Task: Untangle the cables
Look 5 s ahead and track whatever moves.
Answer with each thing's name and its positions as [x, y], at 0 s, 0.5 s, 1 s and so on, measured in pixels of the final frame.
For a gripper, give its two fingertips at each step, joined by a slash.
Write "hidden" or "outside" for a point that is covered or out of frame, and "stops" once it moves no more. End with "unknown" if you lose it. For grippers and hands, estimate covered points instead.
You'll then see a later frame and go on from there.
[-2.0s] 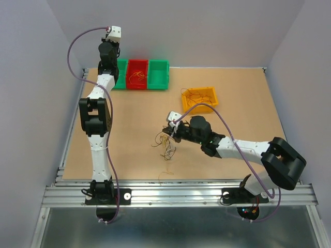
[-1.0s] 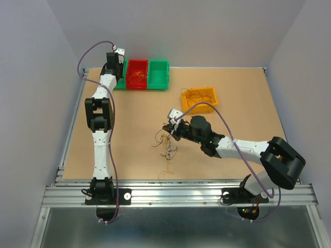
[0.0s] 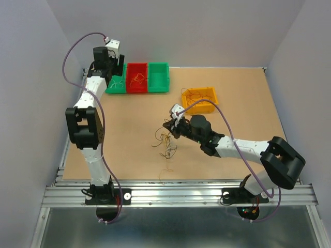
black cable: [164, 139] [165, 132] [167, 135] [168, 135] [168, 136] [168, 136] [170, 139] [172, 143] [173, 144] [178, 139] [198, 126]
black cable: [168, 147] [170, 141] [170, 143] [169, 142] [168, 143] [168, 143] [170, 146] [172, 150] [172, 152] [174, 150] [177, 145]
white cable: [170, 147] [174, 144] [175, 147] [172, 150] [171, 149] [171, 149] [174, 151] [177, 153] [180, 156] [183, 157] [182, 153]
yellow cable: [166, 153] [168, 140] [168, 141] [167, 141] [167, 141] [167, 141] [170, 143] [173, 146] [175, 147] [177, 145] [180, 145]
robot's left gripper: [107, 66]/[121, 69] [155, 97]/[163, 108] [154, 103]/[162, 116] [159, 109]/[165, 123] [162, 109]/[169, 123] [165, 112]/[172, 124] [170, 116]/[174, 131] [175, 117]/[179, 133] [182, 124]/[184, 135] [184, 132]/[184, 135] [181, 128]/[182, 130]
robot's right gripper: [162, 125]/[162, 125] [168, 111]/[168, 111] [168, 111]/[168, 111] [166, 113]/[166, 113] [165, 114]/[165, 114] [166, 114]/[166, 114] [174, 116]/[174, 116] [170, 121]/[170, 121] [169, 121]/[169, 121] [183, 115]/[183, 115] [206, 109]/[206, 109]

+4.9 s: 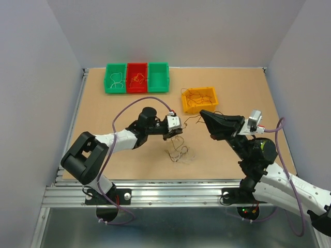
black cable: [192, 127] [222, 124] [228, 119] [207, 129] [176, 124] [175, 130] [172, 126] [166, 123] [162, 112] [160, 109] [158, 107]
black cable: [177, 149] [176, 127] [176, 122] stops
white cable: [184, 157] [172, 139] [167, 127] [167, 125] [168, 127] [168, 126] stops
yellow cable: [180, 147] [178, 134] [179, 130] stops
robot's left gripper: [182, 130]/[183, 132] [176, 121]/[177, 122] [161, 106]/[162, 107] [157, 100]/[159, 103] [162, 106]/[168, 120] [167, 115]/[170, 130] [170, 120]/[171, 133] [163, 113]/[163, 113] [157, 94]/[157, 94] [156, 80]/[156, 80] [155, 78]/[155, 78]
robot's right gripper: [201, 109]/[201, 109] [239, 115]/[239, 115] [261, 117]/[261, 117] [207, 102]/[207, 102] [182, 103]/[182, 103] [177, 103]/[177, 103] [174, 105]/[174, 105] [174, 108]/[174, 108] [165, 124]/[165, 124] [155, 129]/[160, 117] [153, 130]/[160, 117]

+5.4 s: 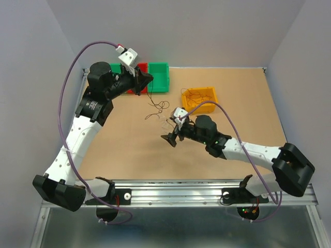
black cable: [157, 105] [159, 109] [158, 108] [155, 110] [152, 114] [155, 107] [155, 89] [151, 95] [143, 113] [147, 110] [159, 87]
robot's left gripper: [153, 77]/[153, 77] [153, 77]/[153, 77] [153, 77]/[153, 77] [155, 78]/[155, 78] [151, 74]/[151, 74] [156, 97]/[156, 97] [151, 92]/[151, 92] [145, 87]/[145, 87] [141, 88]/[141, 88] [133, 86]/[133, 86] [138, 85]/[138, 85]
robot's right gripper: [160, 136]/[168, 119] [161, 133]/[170, 115] [154, 118]/[165, 102] [157, 109]/[158, 107] [155, 111]/[155, 111] [162, 99]/[162, 99] [165, 71]/[165, 71] [156, 82]/[156, 82] [143, 117]/[143, 117] [150, 97]/[150, 97] [169, 78]/[169, 78]

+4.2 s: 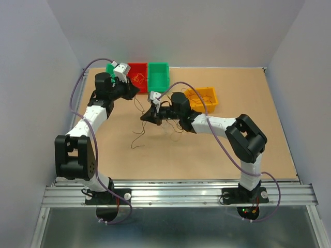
black cable: [139, 123] [152, 101] [164, 78] [170, 66] [164, 71] [158, 77] [157, 80] stops
robot's left gripper: [140, 89]/[140, 89] [134, 88]/[134, 88] [132, 85]/[137, 86] [132, 89]/[139, 91] [130, 86]/[137, 88] [129, 86]/[136, 88] [128, 86]/[136, 88] [131, 87]/[139, 90] [147, 96]/[155, 101] [166, 107]/[173, 115] [172, 114]/[172, 114]
robot's right gripper: [141, 117]/[141, 117] [164, 83]/[164, 83] [171, 69]/[171, 69] [174, 62]/[174, 62] [164, 66]/[164, 66] [164, 73]/[166, 72] [162, 69]/[164, 69] [162, 72]/[167, 71] [167, 82]/[179, 79] [186, 94]/[201, 92] [191, 96]/[205, 94]

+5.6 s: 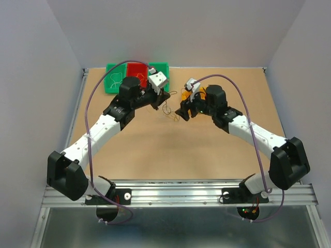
black cable: [168, 104] [171, 99] [163, 76] [160, 56] [162, 61] [163, 61] [158, 44] [158, 48] [161, 69] [155, 68] [154, 71]
white cable: [163, 111] [170, 125] [168, 141] [162, 130] stops
yellow cable: [171, 115] [172, 132] [159, 115] [156, 87] [162, 91] [164, 102] [168, 109] [178, 131] [188, 131] [190, 126] [191, 125]
robot's left gripper: [170, 95]/[170, 95] [169, 85]/[169, 85] [161, 57]/[161, 57] [151, 29]/[151, 29] [156, 38]/[156, 38] [159, 43]/[159, 43] [143, 6]/[143, 6] [152, 26]/[152, 26] [154, 50]/[154, 50] [147, 49]/[147, 49] [149, 54]/[149, 54]
robot's right gripper: [174, 112]/[182, 103] [166, 120]/[170, 111] [166, 121]/[167, 117] [165, 126]/[167, 116] [164, 111]/[172, 100] [157, 105]/[163, 95] [162, 116]/[162, 116] [169, 125]/[169, 125] [180, 124]/[180, 124] [185, 116]/[185, 116] [185, 116]/[185, 116]

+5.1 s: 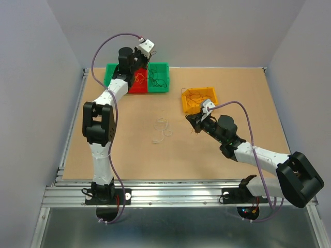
black cable: [155, 72] [159, 78] stops
yellow cable: [191, 125] [191, 124] [192, 124] [189, 124] [185, 124] [182, 126] [182, 126] [182, 125] [181, 121] [180, 118] [180, 118]
robot's left gripper: [151, 55]/[151, 55] [159, 70]/[159, 70] [155, 75]/[156, 75] [149, 73]/[159, 78] [147, 81]/[158, 89] [160, 100]/[165, 112] [167, 109]/[169, 123] [175, 117]/[177, 128] [172, 116]/[172, 116] [169, 113]/[169, 113] [173, 116]/[177, 124]
robot's right gripper: [185, 115]/[185, 115] [186, 115]/[186, 115] [187, 113]/[187, 113] [187, 112]/[187, 112] [174, 117]/[174, 117] [173, 118]/[173, 118] [172, 123]/[172, 123] [172, 119]/[172, 119] [173, 116]/[174, 114] [175, 112]/[175, 112] [175, 109]/[175, 109]

